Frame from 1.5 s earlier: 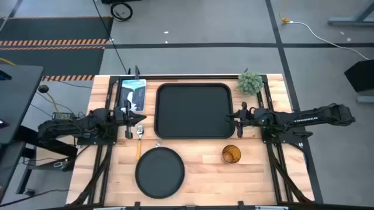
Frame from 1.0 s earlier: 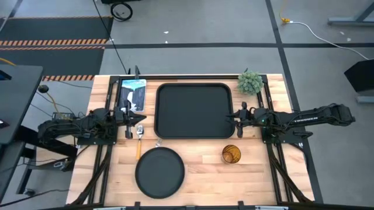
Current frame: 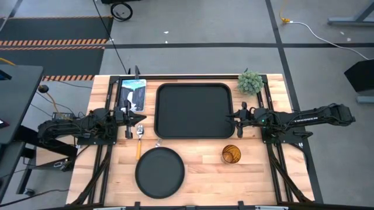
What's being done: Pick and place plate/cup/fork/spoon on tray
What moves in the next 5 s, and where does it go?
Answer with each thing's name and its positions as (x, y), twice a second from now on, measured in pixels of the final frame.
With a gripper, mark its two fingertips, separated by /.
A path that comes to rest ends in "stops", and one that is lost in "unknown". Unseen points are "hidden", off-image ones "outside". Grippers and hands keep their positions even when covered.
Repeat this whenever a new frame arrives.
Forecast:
robot's left gripper: (146, 117)/(146, 117) (146, 117)/(146, 117) (146, 117)/(146, 117) (146, 117)/(146, 117) (146, 117)/(146, 117) (146, 117)/(146, 117) (146, 117)/(146, 117) (145, 114)/(145, 114) (148, 118)/(148, 118) (155, 126)/(155, 128) (166, 132)/(165, 137)
robot's right gripper: (226, 120)/(227, 116) (226, 120)/(227, 116) (226, 120)/(227, 116) (226, 119)/(227, 115) (227, 111)/(229, 108) (227, 111)/(228, 107) (225, 112)/(227, 109) (225, 116)/(225, 111) (227, 115)/(227, 112) (232, 109)/(231, 105) (227, 116)/(226, 113)

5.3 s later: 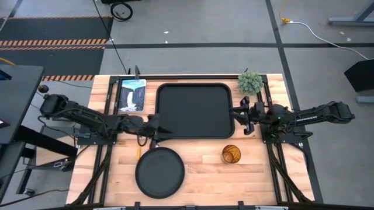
robot's left gripper: (173, 133)/(173, 138) (183, 136)/(183, 141) (187, 137)/(187, 142) (189, 136)/(190, 141) (190, 136)/(191, 141) (194, 139)/(196, 143) (205, 142)/(207, 147) (216, 144)/(218, 149) (222, 143)/(225, 147) (225, 144)/(228, 148) (223, 145)/(226, 150)
robot's right gripper: (229, 113)/(229, 109) (225, 117)/(225, 113) (226, 114)/(227, 110) (229, 113)/(230, 108) (229, 112)/(230, 108) (229, 113)/(230, 109) (233, 108)/(235, 104) (234, 109)/(235, 105) (237, 109)/(238, 105) (235, 112)/(236, 108) (235, 113)/(236, 109)

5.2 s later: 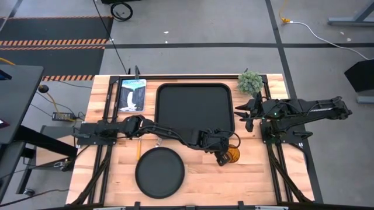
amber glass cup: (230, 154) (226, 156) (223, 151) (218, 114) (213, 91) (213, 91) (213, 90) (213, 90) (215, 90) (217, 90) (219, 89)
robot's left gripper: (222, 146)/(225, 150) (222, 148)/(223, 148) (220, 141)/(220, 142) (214, 104)/(214, 104) (209, 81)/(209, 81) (209, 82)/(209, 83) (207, 74)/(211, 79) (201, 91)/(203, 95) (207, 92)/(209, 96) (210, 91)/(212, 94) (212, 91)/(214, 94)
robot's right gripper: (235, 113)/(236, 109) (235, 113)/(236, 109) (236, 111)/(237, 107) (240, 102)/(242, 98) stops

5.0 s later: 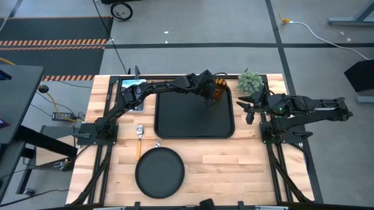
robot's left gripper: (212, 91)/(214, 94) (204, 91)/(205, 94) (200, 95)/(200, 97) (193, 115)/(193, 115) (188, 138)/(188, 138) (170, 154)/(170, 154) (155, 155)/(155, 155) (143, 151)/(145, 154) (144, 147)/(147, 151) (147, 149)/(149, 152) (148, 151)/(149, 152)
robot's right gripper: (237, 103)/(239, 99) (237, 100)/(239, 96) (237, 92)/(240, 87) (227, 100)/(229, 96) (227, 107)/(229, 103) (227, 112)/(229, 108) (227, 113)/(228, 108) (225, 114)/(227, 109) (222, 117)/(224, 112) stops

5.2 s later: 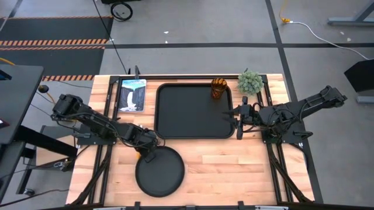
round black plate: (160, 172) (180, 151) (200, 131) (202, 117) (203, 113) (204, 115) stops
robot's left gripper: (148, 152)/(148, 152) (164, 138)/(164, 138) (186, 113)/(186, 113) (189, 98)/(189, 98) (190, 99)/(192, 101) (182, 98)/(184, 102) (172, 120)/(173, 124) (159, 132)/(161, 136) (148, 147)/(152, 150) (151, 149)/(155, 152) (152, 151)/(155, 153)

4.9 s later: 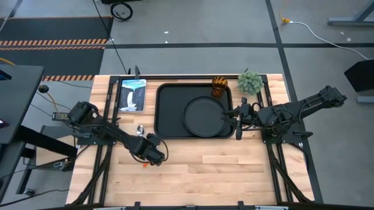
fork with orange handle: (153, 153) (152, 153) (156, 155) (165, 140) (171, 122) (173, 116) stops
robot's left gripper: (152, 150)/(156, 153) (154, 152)/(154, 153) (157, 158)/(157, 158) (169, 136)/(169, 136) (171, 115)/(171, 115) (176, 116)/(176, 116) (173, 116)/(177, 116) (165, 115)/(171, 117) (154, 125)/(159, 128) (140, 137)/(142, 138) (136, 140)/(141, 142)
robot's right gripper: (221, 118)/(222, 113) (221, 118)/(222, 113) (221, 119)/(222, 114) (221, 118)/(222, 114) (220, 121)/(221, 117) (220, 125)/(220, 120) (220, 126)/(221, 121) (220, 121)/(221, 117) (220, 117)/(221, 113) stops

